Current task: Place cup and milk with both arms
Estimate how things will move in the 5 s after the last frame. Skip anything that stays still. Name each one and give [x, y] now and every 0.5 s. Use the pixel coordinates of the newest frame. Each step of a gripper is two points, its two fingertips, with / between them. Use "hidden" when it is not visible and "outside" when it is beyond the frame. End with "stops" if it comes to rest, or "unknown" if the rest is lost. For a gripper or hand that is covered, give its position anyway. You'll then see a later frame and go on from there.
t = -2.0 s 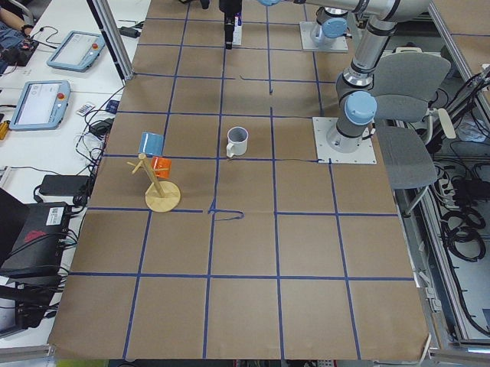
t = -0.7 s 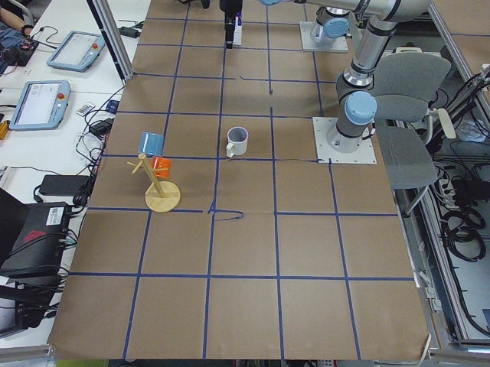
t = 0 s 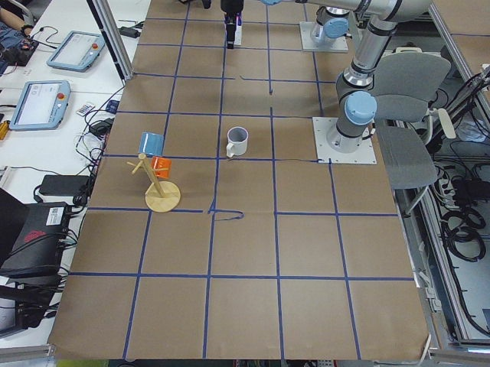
white mug: [237, 142] [237, 142] [237, 142] [237, 142] [237, 142] [237, 142] [238, 141] [239, 119] [241, 96] [241, 83] [241, 78]
left gripper: [230, 49]/[230, 45] [231, 53]/[231, 49] [230, 57]/[230, 53] [231, 71]/[231, 67] [234, 94]/[234, 91] [236, 118]/[236, 114] [239, 132]/[239, 129] [240, 109]/[240, 107] [241, 86]/[241, 84] [241, 73]/[241, 70] [240, 67]/[240, 64]

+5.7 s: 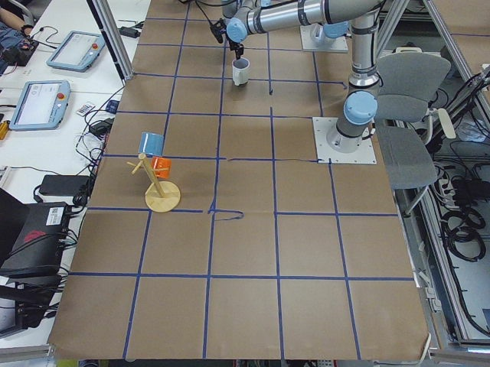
blue and white milk carton: hidden hidden hidden [234, 24] [234, 30] [235, 36] [235, 41] [235, 44] [235, 47] stops
left gripper: [239, 60]/[239, 56] [235, 55]/[235, 51] [231, 50]/[231, 46] [227, 46]/[227, 42] stops
right gripper: outside outside outside [234, 10]/[234, 5] [234, 15]/[234, 11] [235, 21]/[235, 17] [236, 26]/[236, 23] [236, 29]/[236, 26] [235, 33]/[235, 29] [235, 36]/[235, 31] [232, 18]/[232, 14]

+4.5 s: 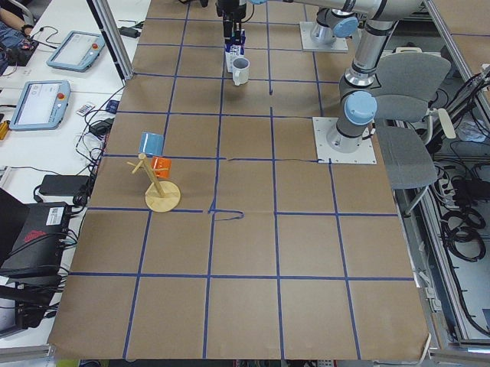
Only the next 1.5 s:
right gripper: [235, 36]/[235, 31] [232, 18]/[232, 13] outside outside

